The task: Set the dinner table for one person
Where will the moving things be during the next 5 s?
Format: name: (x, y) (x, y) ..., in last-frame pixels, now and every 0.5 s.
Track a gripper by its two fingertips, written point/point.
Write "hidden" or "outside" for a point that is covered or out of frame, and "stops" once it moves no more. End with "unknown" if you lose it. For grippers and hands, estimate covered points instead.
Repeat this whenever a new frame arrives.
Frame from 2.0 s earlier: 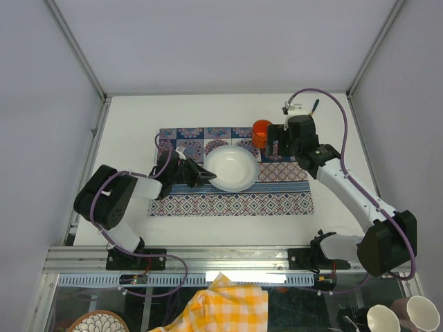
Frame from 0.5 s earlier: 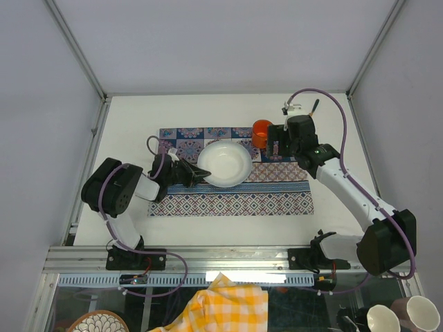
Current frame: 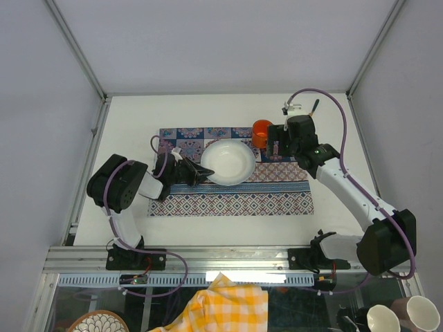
robot's left gripper: (213, 173)/(214, 172) (211, 174)/(211, 173) (210, 177)/(211, 174) (206, 179)/(211, 170) (198, 179)/(205, 169) (176, 176)/(186, 167) (151, 157)/(164, 147) (149, 158)/(163, 149) (152, 164)/(167, 155) stops
robot's right gripper: (268, 146)/(291, 144) (268, 146)/(291, 144) (268, 146)/(291, 144) (268, 146)/(291, 144) (268, 146)/(292, 144) (274, 145)/(299, 145) (311, 127)/(332, 134) (308, 113)/(324, 117) (316, 110)/(327, 114) (311, 115)/(321, 118) (311, 113)/(320, 116)

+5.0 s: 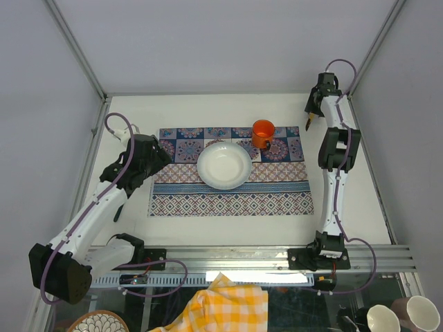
gold knife with green handle: (311, 115) (311, 115) (312, 115) (312, 115) (313, 113) (315, 111) (308, 114) (291, 116) (258, 122) (236, 124) (236, 122)
robot's left gripper: (155, 165)/(169, 156) (156, 167)/(170, 157) (156, 165)/(171, 156) (156, 164)/(171, 154) (157, 164)/(172, 154) (157, 166)/(171, 156) (176, 167)/(189, 158) (205, 162)/(209, 155) (226, 160)/(232, 155) (230, 153)/(238, 147) (212, 147)/(223, 139)
robot's right gripper: (311, 113)/(320, 115) (311, 109)/(319, 111) (313, 108)/(317, 109) (315, 108)/(315, 108) (312, 115)/(313, 115) (318, 103)/(319, 103) (309, 104)/(309, 104) (292, 104)/(293, 104) (258, 108)/(258, 108) (235, 112)/(235, 113) (238, 105)/(238, 105)

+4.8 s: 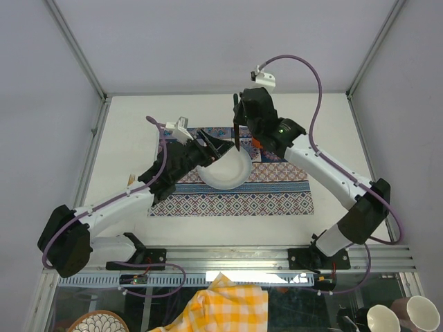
gold knife with green handle: (236, 122) (235, 121) (234, 121) (234, 121) (234, 120) (234, 120) (233, 126) (206, 128) (197, 150) (205, 188) (216, 175)
robot's left gripper: (222, 149)/(233, 142) (209, 144)/(221, 136) (219, 146)/(229, 139) (226, 145)/(235, 137) (234, 142)/(241, 136) (240, 137)/(240, 137) (238, 144)/(239, 144) (214, 144)/(215, 143) (194, 172)/(195, 172) (195, 205)/(195, 204) (206, 191)/(206, 190)
robot's right gripper: (238, 108)/(238, 108) (237, 107)/(237, 108) (236, 106)/(236, 107) (235, 107)/(235, 107) (234, 106)/(235, 106) (235, 105)/(235, 105) (237, 103)/(251, 103) (258, 121)/(278, 118) (280, 142)/(299, 135) (286, 157)/(304, 141) (278, 167)/(291, 143)

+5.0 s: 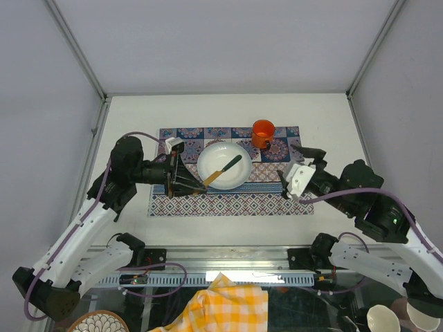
gold knife with green handle: (217, 174) (218, 168) (217, 171) (216, 173) (214, 172) (215, 170) (220, 163) (228, 145) (242, 127) (259, 138) (267, 167)
robot's left gripper: (207, 189)/(207, 188) (207, 183)/(207, 182) (205, 187)/(205, 186) (205, 188)/(204, 187) (203, 190)/(203, 189) (204, 188)/(204, 187) (205, 183)/(203, 170) (176, 129)/(181, 121) (100, 138)/(105, 129) (118, 145)/(126, 137) (126, 149)/(135, 140)
robot's right gripper: (276, 169)/(288, 145) (253, 180)/(258, 158) (241, 170)/(245, 152) (227, 169)/(230, 153) (220, 161)/(221, 155) (221, 162)/(222, 160) (225, 154)/(226, 152) (234, 147)/(235, 146) (242, 130)/(243, 129) (258, 149)/(260, 149) (271, 185)/(273, 185)

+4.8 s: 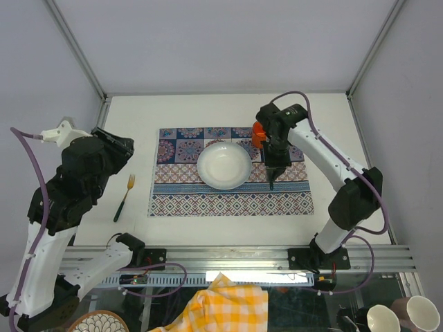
gold knife with green handle: (268, 165) (265, 172) (263, 176) stops
robot's left gripper: (123, 149)/(132, 140) (127, 150)/(136, 140) (126, 151)/(136, 141) (126, 152)/(136, 141) (126, 153)/(136, 141) (125, 153)/(135, 142) (126, 155)/(137, 143) (129, 156)/(139, 144) (131, 159)/(141, 148) stops
robot's right gripper: (270, 179)/(272, 179) (266, 185)/(268, 186) (263, 189)/(265, 189) (263, 189)/(264, 189) (261, 184)/(263, 184) (262, 184)/(263, 184) (264, 188)/(265, 188) (265, 189)/(267, 189) (263, 186)/(264, 186) stops

